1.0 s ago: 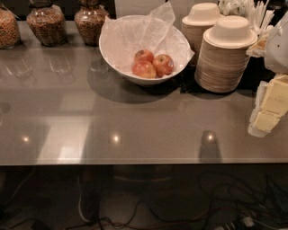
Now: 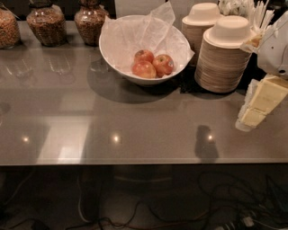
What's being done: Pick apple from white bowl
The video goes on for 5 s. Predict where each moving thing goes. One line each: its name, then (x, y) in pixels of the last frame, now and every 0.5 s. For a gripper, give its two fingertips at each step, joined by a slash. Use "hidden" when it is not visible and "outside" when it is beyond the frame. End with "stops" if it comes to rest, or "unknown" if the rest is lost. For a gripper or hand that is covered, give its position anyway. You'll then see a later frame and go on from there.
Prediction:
robot gripper: (243, 128)/(242, 47) (215, 105)/(226, 29) (197, 87)/(208, 19) (183, 74)/(193, 11) (175, 67)/(181, 9) (168, 68)/(172, 17) (164, 68)/(165, 35) (164, 75)/(164, 42) (163, 79)/(163, 49) (164, 77)/(164, 54) (168, 75)/(167, 54)

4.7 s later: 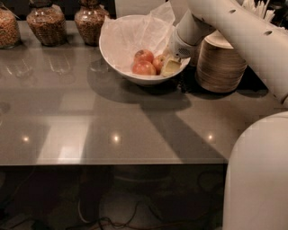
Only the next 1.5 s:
red apple with sticker: (162, 65) (168, 63) (173, 60) (176, 59)
robot gripper: (165, 76)/(164, 56) (170, 74)/(169, 53) (175, 71)/(175, 50) (179, 69)/(178, 49)

